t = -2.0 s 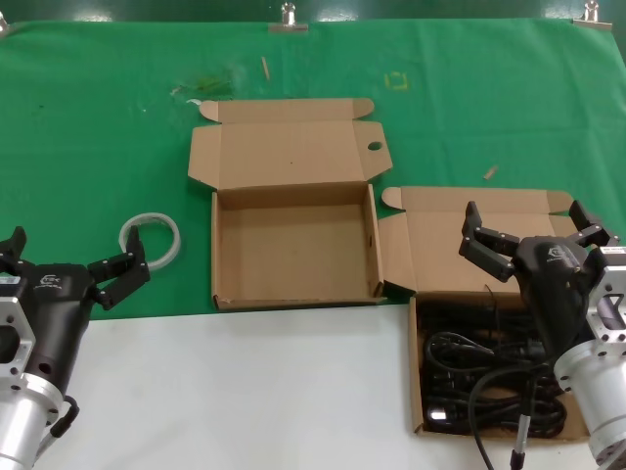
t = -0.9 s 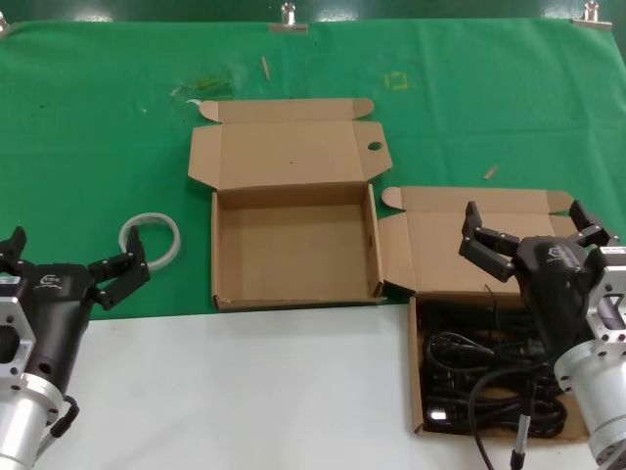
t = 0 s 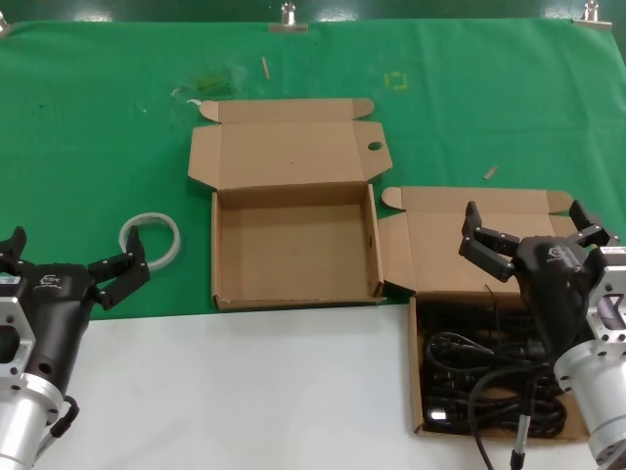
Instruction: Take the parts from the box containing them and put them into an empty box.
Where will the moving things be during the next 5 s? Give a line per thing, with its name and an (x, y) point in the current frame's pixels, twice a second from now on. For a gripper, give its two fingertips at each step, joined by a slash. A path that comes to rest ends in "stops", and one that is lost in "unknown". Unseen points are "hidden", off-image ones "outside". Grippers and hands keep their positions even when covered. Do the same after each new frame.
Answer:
robot's right gripper: (472, 206)/(572, 206) (435, 235)/(532, 243) (450, 309)/(550, 319) (465, 334)/(566, 343) (452, 354)/(554, 359) (502, 395)/(611, 387) (533, 387)/outside (515, 360)/(613, 326) (495, 350)/(589, 317) (481, 358)/(571, 325) (478, 356)/(560, 327)

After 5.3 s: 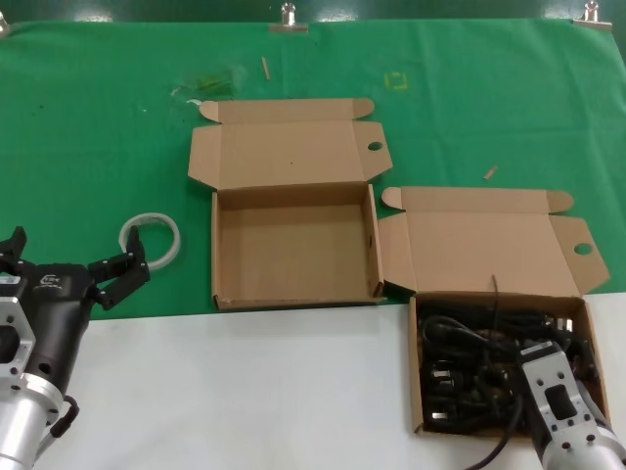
bundled black power cord: (508, 349) (521, 349) (524, 345) (531, 336) (537, 308) (529, 262) (474, 199) (345, 177) (252, 202) (262, 228) (284, 232)
robot's right gripper: (486, 355)/(555, 332) (510, 354)/(541, 344) (520, 344)/(533, 340) (531, 335)/(537, 333) (533, 305)/(539, 303) (531, 253)/(537, 251) (465, 183)/(471, 181) (324, 150)/(329, 146) (233, 202)/(237, 198) (254, 215)/(258, 212) (283, 218)/(288, 215)

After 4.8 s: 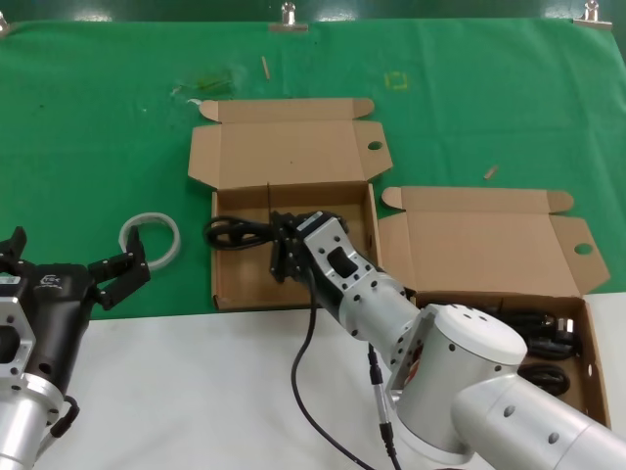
bundled black power cord: (276, 231) (297, 233) (286, 232) (293, 249) (304, 259) stops
robot's right gripper: (273, 218)/(277, 215) (290, 219)/(295, 217) (276, 218)/(281, 215) (284, 217)/(291, 213) (314, 214)/(334, 203) (356, 210)/(412, 186) (370, 204)/(448, 180) (393, 197)/(487, 179) (421, 193)/(518, 182) (448, 196)/(547, 191) (472, 206)/(572, 204)

